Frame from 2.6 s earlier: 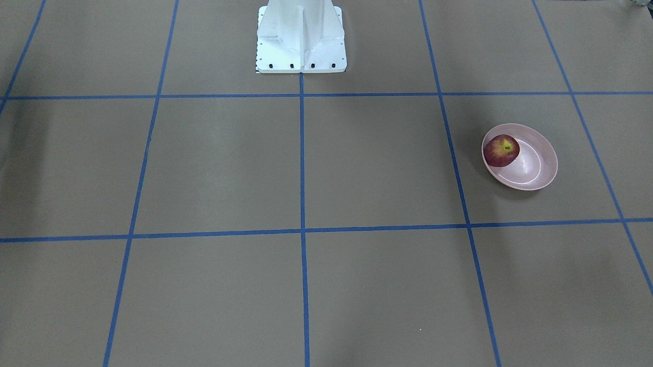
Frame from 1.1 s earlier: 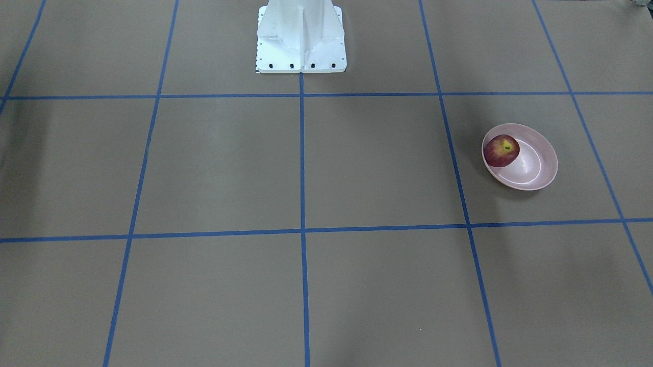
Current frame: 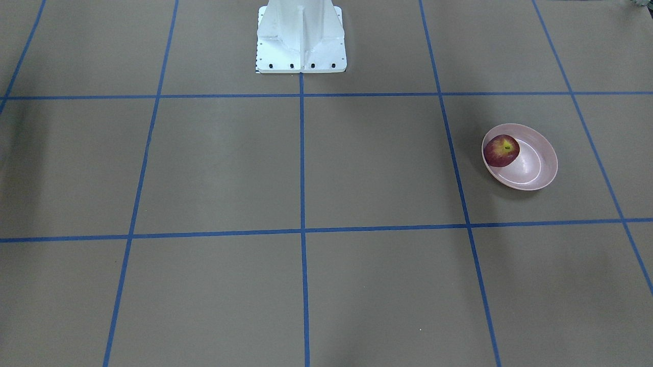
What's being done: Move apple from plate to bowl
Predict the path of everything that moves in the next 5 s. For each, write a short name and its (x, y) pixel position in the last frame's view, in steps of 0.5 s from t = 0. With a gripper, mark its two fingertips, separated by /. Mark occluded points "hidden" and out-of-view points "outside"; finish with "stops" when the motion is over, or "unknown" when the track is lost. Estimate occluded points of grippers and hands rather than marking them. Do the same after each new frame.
small pink bowl: hidden hidden hidden hidden hidden hidden hidden hidden hidden (44, 198) (94, 190)
robot's left gripper: outside outside outside outside outside outside outside outside (649, 168)/(609, 165) (558, 148)/(524, 149) (524, 141)/(493, 142)
robot's right gripper: outside outside outside outside outside outside outside outside outside (23, 207)/(21, 207) (77, 196)/(76, 196)

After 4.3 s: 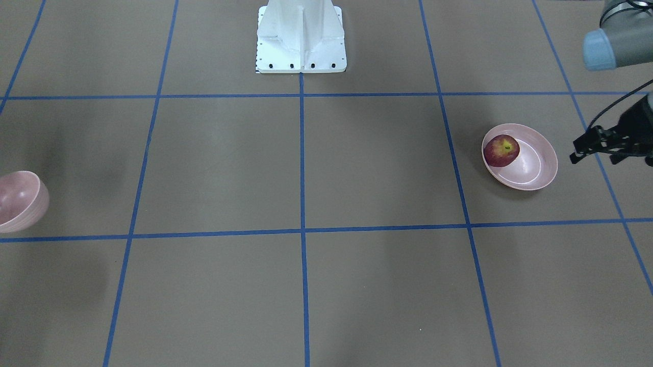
red apple: (501, 151) (501, 151) (501, 151) (501, 151) (501, 151) (501, 150) (501, 149) (499, 145) (496, 140) (492, 136) (481, 138)
small pink bowl: (13, 202) (76, 194) (108, 186) (135, 179) (163, 172) (192, 163) (222, 154) (251, 163) (281, 178) (305, 191) (306, 197)
robot's left gripper: (595, 157)/(559, 157) (535, 143)/(503, 144) (521, 141)/(490, 143) (523, 145)/(492, 147) (519, 149)/(488, 151) (514, 150)/(484, 151) (511, 148)/(486, 150) (517, 136)/(489, 138) (509, 132)/(480, 135) (507, 131)/(478, 134) (503, 133)/(475, 136)
robot's right gripper: outside (55, 200)/(53, 201) (97, 192)/(96, 192) (123, 183)/(121, 184) (136, 176)/(134, 176) (162, 166)/(160, 166) (198, 158)/(196, 158) (239, 153)/(237, 153) (273, 177)/(272, 177) (283, 195)/(281, 195) (289, 201)/(278, 202)

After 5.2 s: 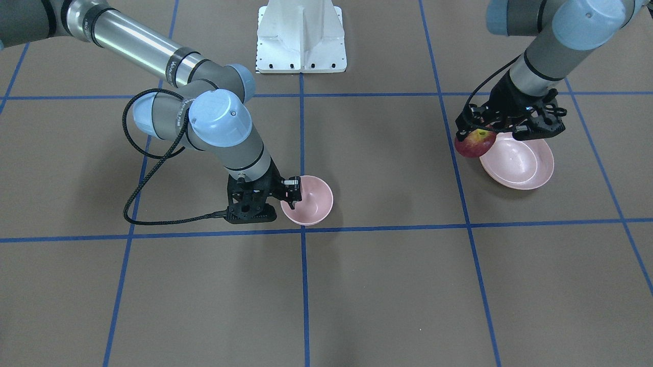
red apple: (475, 140) (389, 155) (340, 172) (317, 190) (311, 196) (307, 201) (303, 205) (307, 201) stops
robot's left gripper: (489, 136)/(460, 138) (400, 147)/(371, 152) (343, 170)/(312, 177) (329, 186)/(299, 194) (323, 185)/(294, 193) (322, 187)/(293, 194) (325, 191)/(291, 199) (348, 196)/(309, 202) (474, 182)/(430, 183) (650, 172)/(602, 172) outside
robot's right gripper: (292, 206)/(265, 208) (253, 226)/(211, 226) (171, 233)/(126, 234) (122, 233)/(76, 235) (87, 233)/(39, 238) (68, 231)/(19, 237) (53, 225)/(4, 233) (6, 209)/outside outside outside outside

